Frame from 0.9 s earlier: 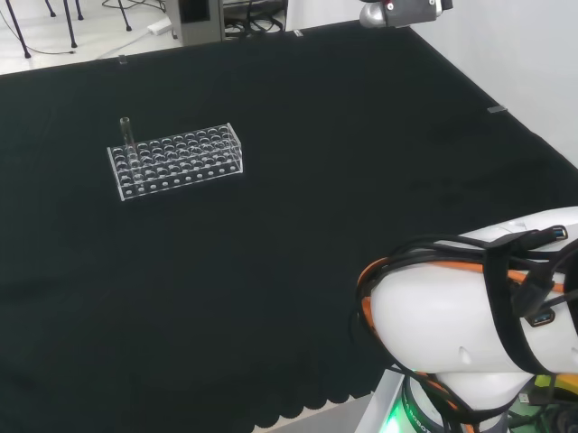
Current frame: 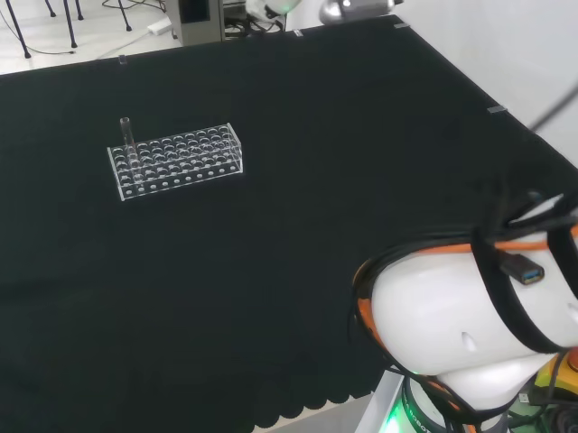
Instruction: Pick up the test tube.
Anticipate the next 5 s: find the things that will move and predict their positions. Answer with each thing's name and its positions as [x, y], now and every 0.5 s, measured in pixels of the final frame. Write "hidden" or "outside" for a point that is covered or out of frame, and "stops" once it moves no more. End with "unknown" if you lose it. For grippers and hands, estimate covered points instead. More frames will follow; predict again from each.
robot's hand: outside [215, 1] [156, 24] [124, 48] [119, 79] [125, 98] [126, 109] [130, 120] [128, 129] [129, 134] [128, 141]

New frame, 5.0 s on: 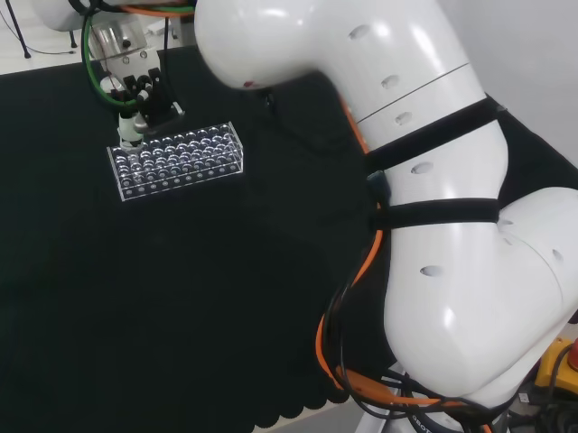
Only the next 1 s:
clear glass test tube: [133, 152] [128, 133] [123, 113]
robot's hand: [128, 141] [122, 117] [120, 101]

